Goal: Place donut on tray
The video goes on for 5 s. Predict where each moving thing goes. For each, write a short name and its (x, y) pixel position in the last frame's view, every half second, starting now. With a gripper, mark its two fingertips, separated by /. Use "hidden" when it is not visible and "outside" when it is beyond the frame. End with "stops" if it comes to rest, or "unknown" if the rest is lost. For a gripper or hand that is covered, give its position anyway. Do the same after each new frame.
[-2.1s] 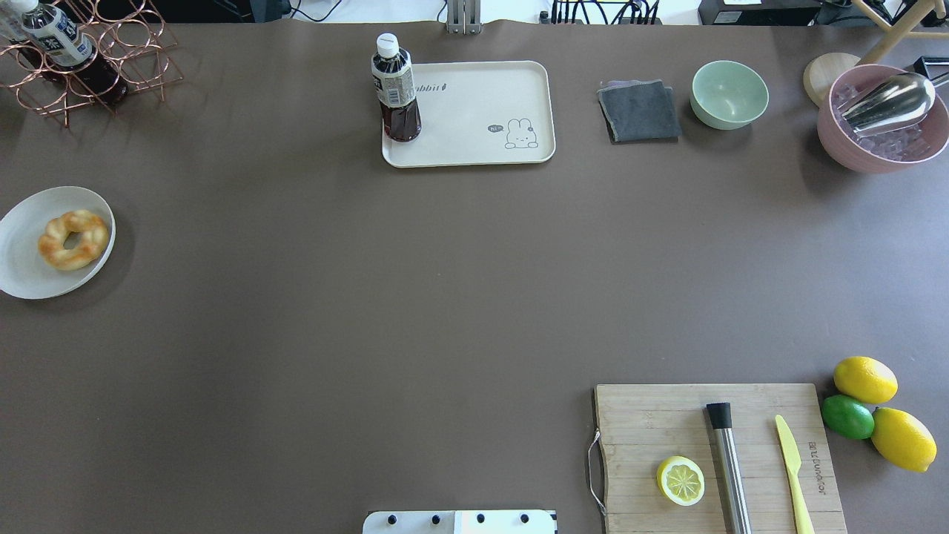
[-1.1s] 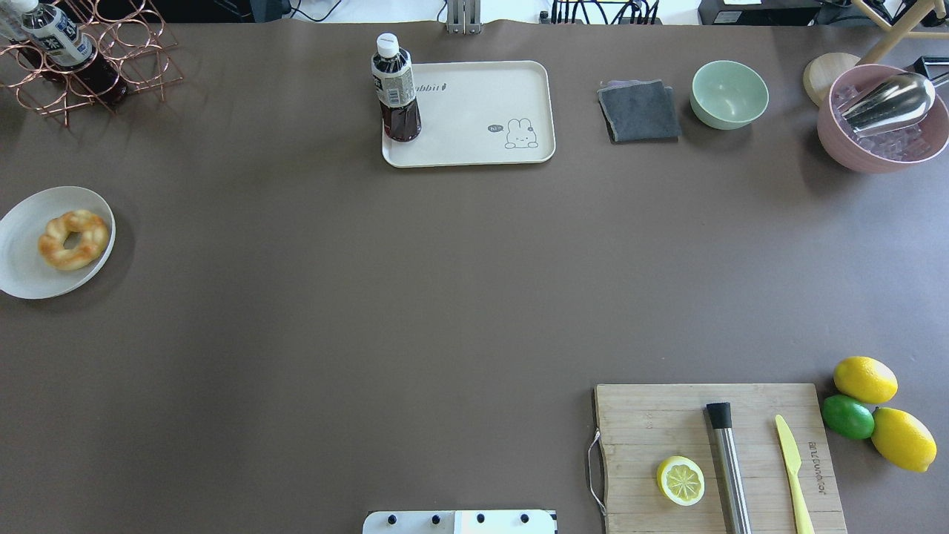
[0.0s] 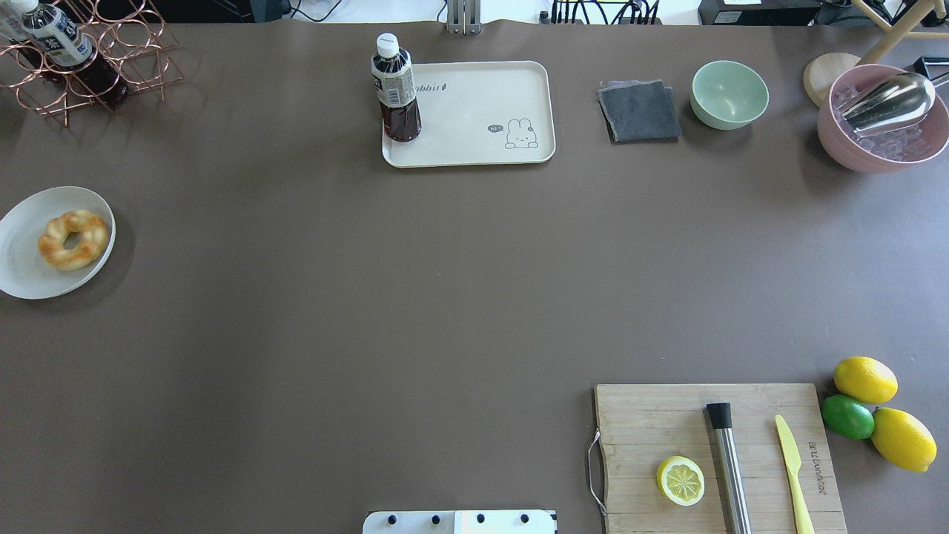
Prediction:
white round plate: (53, 242) (53, 242) (53, 242) (53, 242) (54, 242) (59, 250) (65, 257) (112, 210) (192, 202) (299, 210) (414, 224)
golden twisted donut: (73, 239) (73, 239) (73, 239) (73, 239) (73, 239) (81, 247) (88, 256) (138, 210) (220, 198) (324, 203) (435, 212)
robot's left gripper: outside outside outside outside/(19, 246) outside/(23, 253) outside/(19, 256) (3, 249)/(10, 251) (36, 202)/(38, 202) (132, 202)/(134, 202) (262, 225)/(264, 225) (356, 233)/(358, 232)
robot's right gripper: outside outside outside outside outside outside outside outside outside (838, 169)/(893, 186) (699, 184)/(755, 202)

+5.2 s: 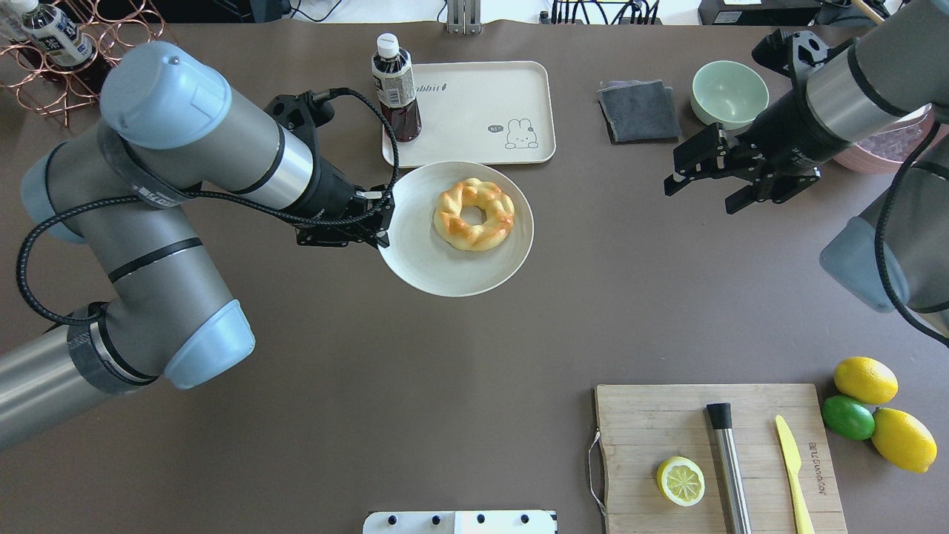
white round plate: (455, 228) (498, 234) (535, 238) (539, 232) (536, 223) (533, 217) (529, 222) (533, 198) (538, 153) (510, 82) (483, 88)
golden twisted donut: (474, 215) (514, 220) (548, 223) (553, 217) (551, 208) (550, 201) (544, 205) (548, 184) (558, 146) (524, 81) (499, 90)
robot's left gripper: (381, 242)/(384, 241) (436, 255)/(438, 254) (457, 257)/(460, 256) (462, 252)/(465, 251) (457, 241)/(460, 240) (458, 237)/(460, 236) (455, 234)/(459, 233) (416, 226)/(456, 206) (340, 227)/(400, 194) (295, 232)/(353, 198) (262, 228)/(321, 192)
robot's right gripper: (663, 191)/(719, 208) (606, 206)/(665, 224) (589, 213)/(647, 231) (589, 220)/(640, 236) (589, 227)/(629, 241) (590, 233)/(614, 241) (597, 239)/(600, 240) (599, 237)/(601, 238) (597, 188)/(600, 189) (541, 123)/(543, 125) (502, 131)/(503, 133)

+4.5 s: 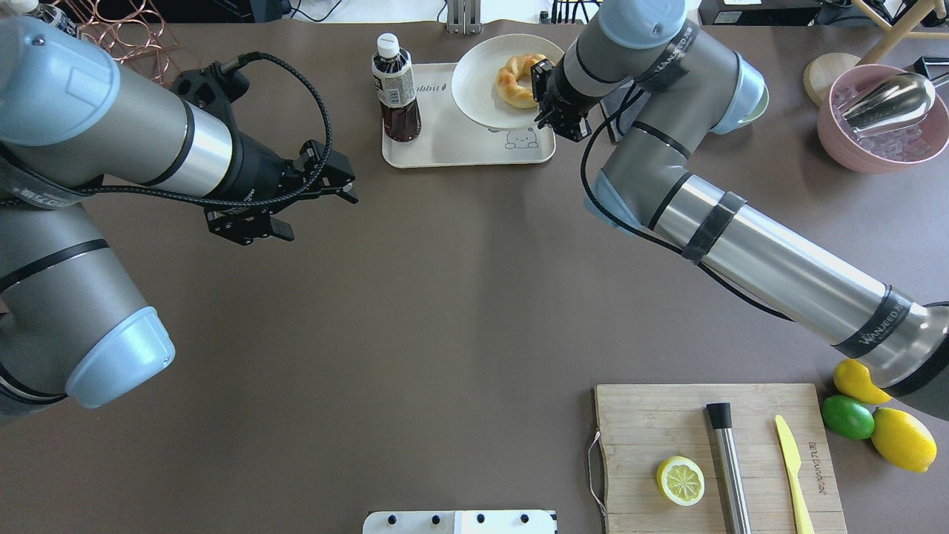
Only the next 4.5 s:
white round plate: (510, 82) (482, 89) stops
golden twisted donut: (523, 80) (498, 90) stops
robot's left gripper: (293, 232)/(352, 198) (262, 228)/(320, 192) (259, 228)/(318, 192) (224, 217)/(288, 193) (91, 188)/(162, 190) outside/(15, 203) outside outside outside outside
robot's right gripper: (541, 123)/(542, 125) (502, 131)/(502, 134) (500, 112)/(507, 132) (498, 90)/(532, 133) (616, 109)/(673, 129) (798, 146)/(863, 145) outside outside outside outside

